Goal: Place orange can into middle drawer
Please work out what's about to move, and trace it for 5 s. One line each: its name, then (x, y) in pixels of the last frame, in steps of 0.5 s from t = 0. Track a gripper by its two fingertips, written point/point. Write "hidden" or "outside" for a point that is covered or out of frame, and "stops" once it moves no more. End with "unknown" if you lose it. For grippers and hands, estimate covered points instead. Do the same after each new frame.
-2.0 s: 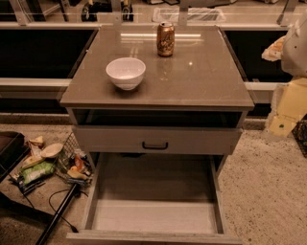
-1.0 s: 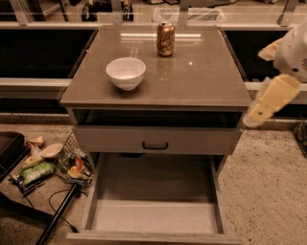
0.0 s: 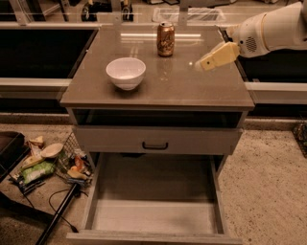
orange can: (166, 39) (166, 39) (166, 39) (166, 39) (166, 39) (166, 39) (166, 39) (164, 39) (172, 32) (191, 21) (224, 7)
robot gripper: (197, 67)/(226, 31) (185, 61)/(217, 31) (178, 59)/(210, 32) (165, 49)/(196, 30) (159, 40)/(187, 26) (154, 40)/(179, 26) (149, 42)/(171, 27) (150, 41)/(161, 32) (159, 35)/(166, 27) (177, 23)/(185, 16) (206, 6)/(216, 1)

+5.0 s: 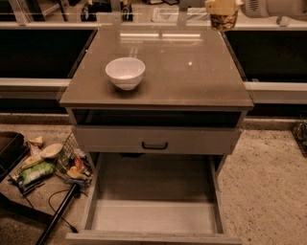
orange can: (224, 7) (225, 53) (230, 93) (242, 104) (242, 113) (231, 131) (212, 167) (193, 178) (177, 174) (151, 176) (138, 181)
robot gripper: (206, 6)/(216, 1) (208, 55)/(218, 44) (213, 96)/(224, 83) (224, 108)/(237, 92) (224, 117)/(237, 101) (215, 135)/(227, 119) (198, 172)/(208, 156) (180, 184)/(189, 167) (164, 180)/(173, 164) (141, 183)/(148, 166) (128, 189)/(135, 172)

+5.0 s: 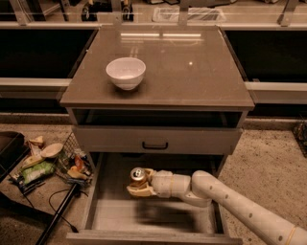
orange can: (138, 181) (132, 190) (131, 190) (130, 190) (130, 192) (131, 194) (131, 197) stops
robot gripper: (128, 189)/(135, 172) (121, 197)/(129, 181) (120, 197)/(128, 181) (119, 197)/(127, 181) (120, 202)/(129, 178) (122, 208)/(132, 174) (123, 215)/(135, 169) (132, 225)/(144, 180) (135, 237)/(148, 196) (137, 243)/(153, 202) (140, 237)/(161, 191)

